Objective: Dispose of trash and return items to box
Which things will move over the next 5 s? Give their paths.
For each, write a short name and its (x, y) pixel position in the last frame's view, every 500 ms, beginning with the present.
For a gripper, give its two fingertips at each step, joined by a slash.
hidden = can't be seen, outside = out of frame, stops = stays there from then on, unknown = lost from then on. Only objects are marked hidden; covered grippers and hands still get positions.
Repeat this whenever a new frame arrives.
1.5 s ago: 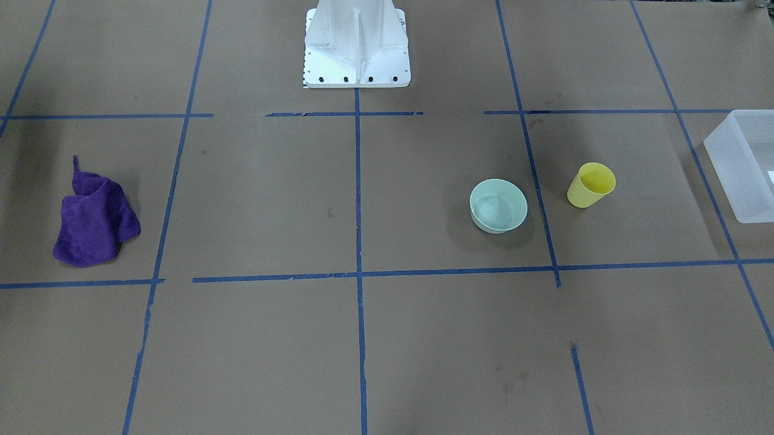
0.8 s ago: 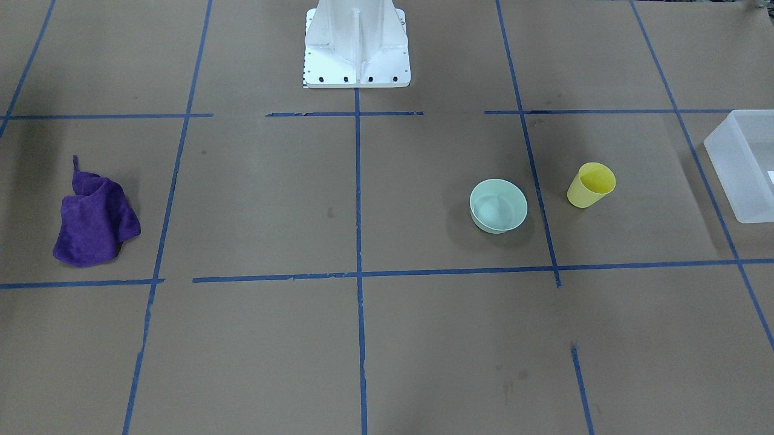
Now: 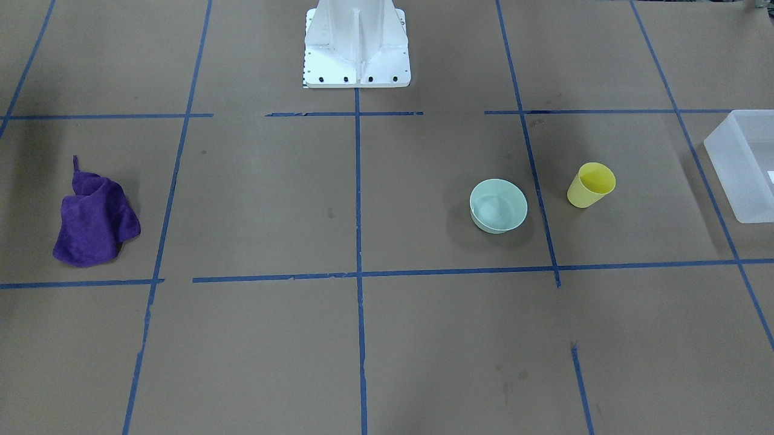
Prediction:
yellow cup: (590, 185) (590, 185) (590, 185) (590, 185) (590, 185) (593, 182) (605, 170) hidden hidden hidden (766, 173)
robot's left gripper: outside outside/(759, 186) (683, 186)/(642, 179) (638, 179)/(601, 174) (625, 181)/(589, 178) (610, 185)/(596, 184) (611, 175)/(609, 174) (751, 179)/(749, 179) outside outside outside
robot's right gripper: outside outside outside outside outside outside outside (5, 191)/outside (39, 191)/outside (43, 191)/outside (45, 191)/outside

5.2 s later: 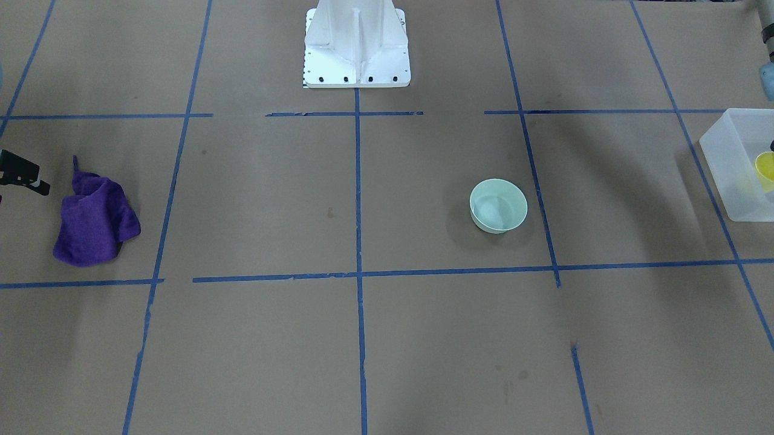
mint green bowl: (498, 205) (498, 205) (498, 205) (498, 205) (498, 205) (497, 205) (495, 205) (502, 207) (537, 211) (571, 216) hidden
robot's left gripper: outside outside/(772, 177) outside (714, 186)/(669, 180) (604, 186)/(563, 183) (556, 198)/(519, 195) (529, 205)/(497, 203) (512, 205)/(510, 205) (539, 212)/(537, 212) (650, 230)/(648, 230) outside
robot's right gripper: (46, 191)/(1, 201) (49, 191)/(4, 201) (94, 192)/(52, 196) (125, 198)/(86, 198) (102, 202)/(96, 202) (1, 194)/outside outside outside outside outside outside

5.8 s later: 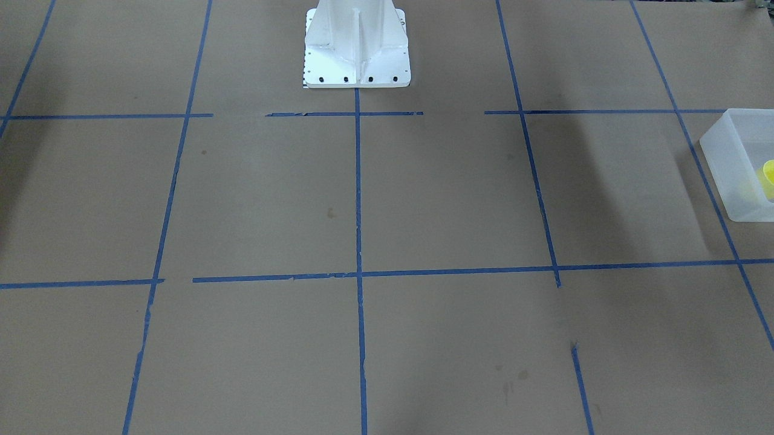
robot's left gripper: outside outside outside outside outside outside outside (767, 181)/(720, 175) (758, 174)/(706, 166) outside/(742, 151) outside/(756, 150)

